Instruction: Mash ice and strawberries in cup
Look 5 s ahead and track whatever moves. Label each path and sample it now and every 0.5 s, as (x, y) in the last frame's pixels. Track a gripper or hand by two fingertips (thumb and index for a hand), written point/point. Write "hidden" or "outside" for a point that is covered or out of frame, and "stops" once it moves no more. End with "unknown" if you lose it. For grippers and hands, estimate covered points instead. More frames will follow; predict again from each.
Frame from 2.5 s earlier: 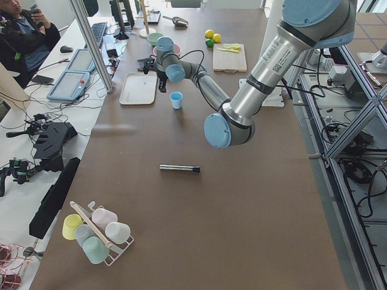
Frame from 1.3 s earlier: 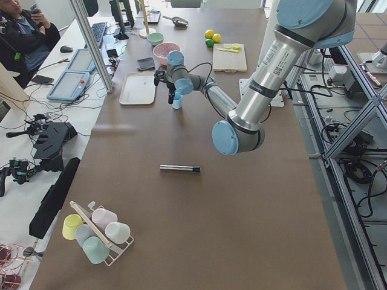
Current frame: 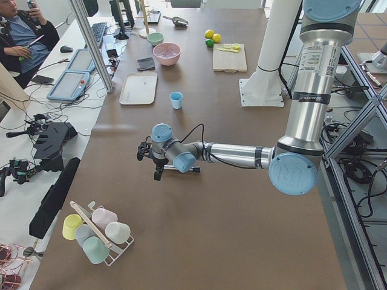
steel muddler with black tip: (180, 168) (180, 168) (180, 168) (179, 167) (177, 164) (175, 155) (168, 126) (162, 97) (158, 79) stops
human hand on the right: (30, 10)/(32, 3) (34, 11)/(36, 4) (34, 12)/(37, 5) (35, 12)/(38, 5) (37, 13)/(40, 6) stops
robot's left gripper: (159, 178)/(164, 164) (161, 174)/(164, 159) (166, 173)/(169, 160) (169, 171)/(171, 164) (169, 169)/(170, 165) (161, 151)/(163, 147) (139, 102)/(143, 99) (145, 81)/(148, 78) (151, 74)/(153, 71) (153, 73)/(155, 70) (154, 73)/(156, 70)

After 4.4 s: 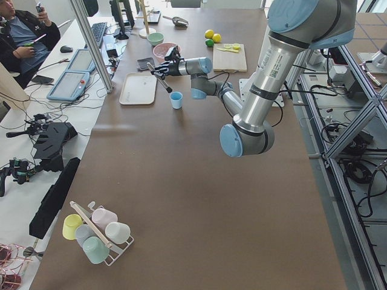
steel muddler with black tip: (160, 78) (161, 77) (161, 78) (161, 82) (163, 84) (164, 86) (164, 84) (164, 83) (159, 85) (145, 92) (158, 133)
robot's left gripper: (152, 74)/(154, 70) (154, 73)/(156, 70) (154, 73)/(156, 70) (155, 79)/(156, 76) (156, 80)/(158, 77) (157, 82)/(159, 79) (154, 73)/(156, 70) (157, 81)/(159, 78) (153, 75)/(155, 72) (133, 90)/(135, 85) (148, 136)/(148, 131)

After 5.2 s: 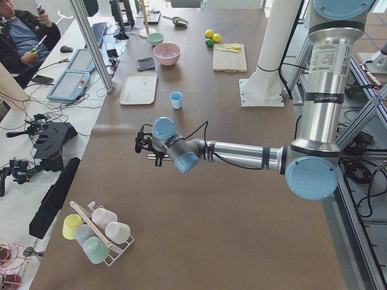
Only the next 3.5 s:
steel muddler with black tip: (169, 158) (174, 169) (179, 179) (183, 187) stops
robot's left gripper: (158, 159)/(159, 154) (169, 184)/(170, 179) (168, 188)/(170, 173) (154, 178)/(157, 159) (153, 184)/(156, 163) (164, 199)/(166, 176) (167, 205)/(169, 182) (170, 215)/(171, 192)

